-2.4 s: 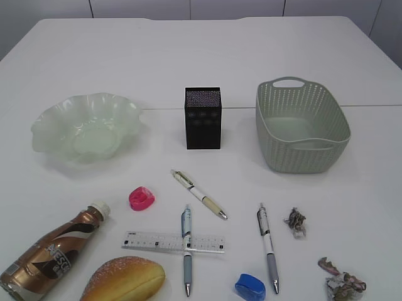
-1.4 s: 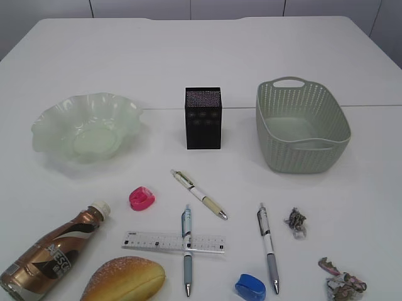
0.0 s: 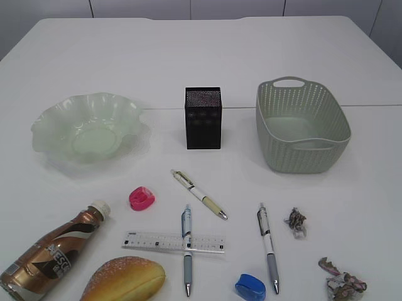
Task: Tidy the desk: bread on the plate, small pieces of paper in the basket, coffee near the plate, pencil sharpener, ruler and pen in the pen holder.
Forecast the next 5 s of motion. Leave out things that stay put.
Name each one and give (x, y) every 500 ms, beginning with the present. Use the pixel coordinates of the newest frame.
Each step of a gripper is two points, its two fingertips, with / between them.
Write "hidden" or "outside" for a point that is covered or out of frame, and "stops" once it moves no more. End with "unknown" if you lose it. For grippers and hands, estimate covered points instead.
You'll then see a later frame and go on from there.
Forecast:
robot's left gripper: outside outside outside outside outside outside outside (6, 147)/(33, 163) (75, 220)/(101, 254) (103, 246)/(128, 282) (109, 260)/(133, 295)
robot's right gripper: outside outside outside outside outside (383, 144)/outside (373, 146)/outside (379, 152)/outside (380, 154)/outside (384, 153)/outside (386, 152)/outside

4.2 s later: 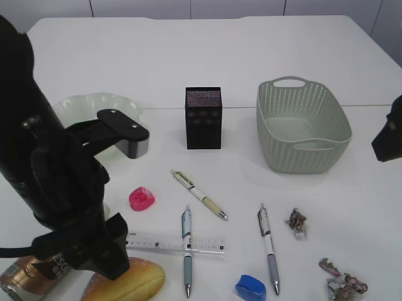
bread roll: (124, 280) (124, 280) (124, 280) (124, 280) (122, 279) (119, 188) (88, 79) (93, 81) (95, 112) (92, 124) (92, 124)
robot's left gripper: (93, 236)/(117, 274) (105, 257)/(129, 293) (109, 265)/(133, 300) (111, 275)/outside (115, 284)/outside (119, 201)/(134, 217) (71, 42)/(92, 47) (90, 75)/(107, 79) (91, 113)/(109, 118) (78, 104)/(107, 113) (59, 96)/(92, 106)
robot's right gripper: (381, 153)/outside (386, 152)/outside (386, 152)/outside (386, 151)/outside (387, 151)/outside (389, 150)/outside (389, 150)/outside (393, 156)/outside (388, 162)/outside stops

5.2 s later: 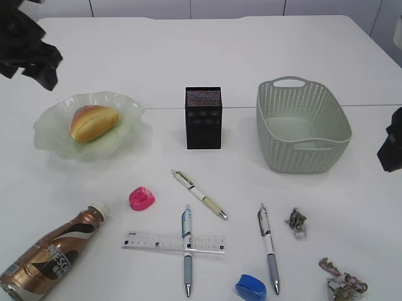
small crumpled paper: (296, 223) (296, 223) (296, 223) (296, 223) (296, 223) (296, 223) (296, 223) (297, 223) (299, 223) (300, 209) (296, 165)
robot's left gripper: (20, 74)/(54, 84) outside/(12, 92) outside outside outside outside outside outside outside outside outside
robot's right gripper: (388, 163)/outside outside (399, 182)/outside (338, 200)/(376, 193) (304, 213)/(338, 208) (286, 218)/(317, 212) (280, 214)/(311, 209) (282, 224)/(312, 219) (291, 225)/(307, 222) (297, 223)/(302, 222) (292, 135)/(298, 135)

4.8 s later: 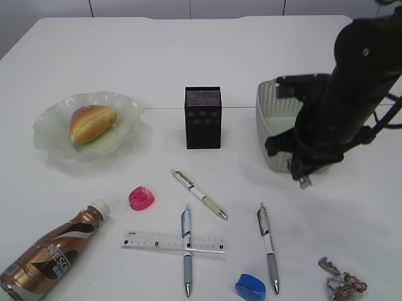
small crumpled paper: (300, 174) (290, 146) (282, 125) hidden hidden hidden hidden hidden hidden hidden hidden
larger crumpled paper: (343, 282) (343, 282) (343, 282) (343, 282) (343, 282) (343, 282) (343, 282) (343, 282) (343, 282) (336, 255) (327, 207)
robot's right gripper: (296, 178)/(302, 177) (294, 82)/(300, 81) (276, 103)/(300, 99) (289, 113)/(318, 107) (319, 142)/(351, 134) (357, 250)/(392, 241) (342, 277)/(378, 269) (334, 291)/(368, 283) (333, 298)/(365, 290) (343, 295)/(355, 291) (340, 256)/(351, 253)

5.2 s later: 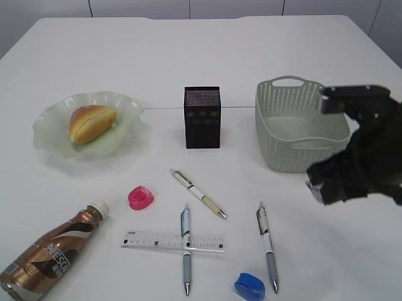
larger crumpled paper: (323, 188) (303, 92) (292, 93) (284, 118) (277, 137) stops
brown coffee bottle: (53, 253) (53, 253) (53, 253) (53, 253) (53, 253) (53, 253) (56, 254) (61, 257) (56, 255) (51, 259) (45, 250)
robot's left gripper: outside outside outside outside outside (1, 182)/(33, 194) (54, 232)/(80, 252) (67, 229)/(93, 248) (67, 235)/(92, 253) (65, 243)/(80, 255) (66, 243)/(80, 254)
robot's right gripper: (329, 210)/(340, 207) (304, 86)/(315, 85) (268, 104)/(297, 101) (273, 103)/(302, 100) (331, 151)/(365, 144) (399, 224)/outside outside outside outside stops

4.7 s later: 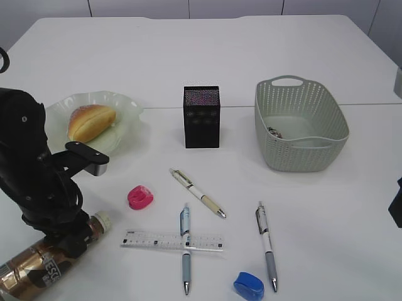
brown coffee bottle: (48, 261) (44, 244) (39, 227) (33, 191) (42, 160) (73, 188) (79, 182) stops
robot's left gripper: (65, 243)/(79, 255) (74, 242)/(90, 252) (54, 208)/(71, 218) (27, 175)/(48, 182) (34, 144)/(55, 149) (66, 176)/(84, 180) (70, 175)/(92, 180) (58, 167)/(92, 174) (44, 122)/(79, 130) outside/(12, 84) outside/(6, 133)
robot's right gripper: (400, 219)/outside (401, 220)/outside outside outside outside (401, 219)/outside (401, 218)/outside outside (400, 215)/outside (396, 209)/outside (395, 208)/outside

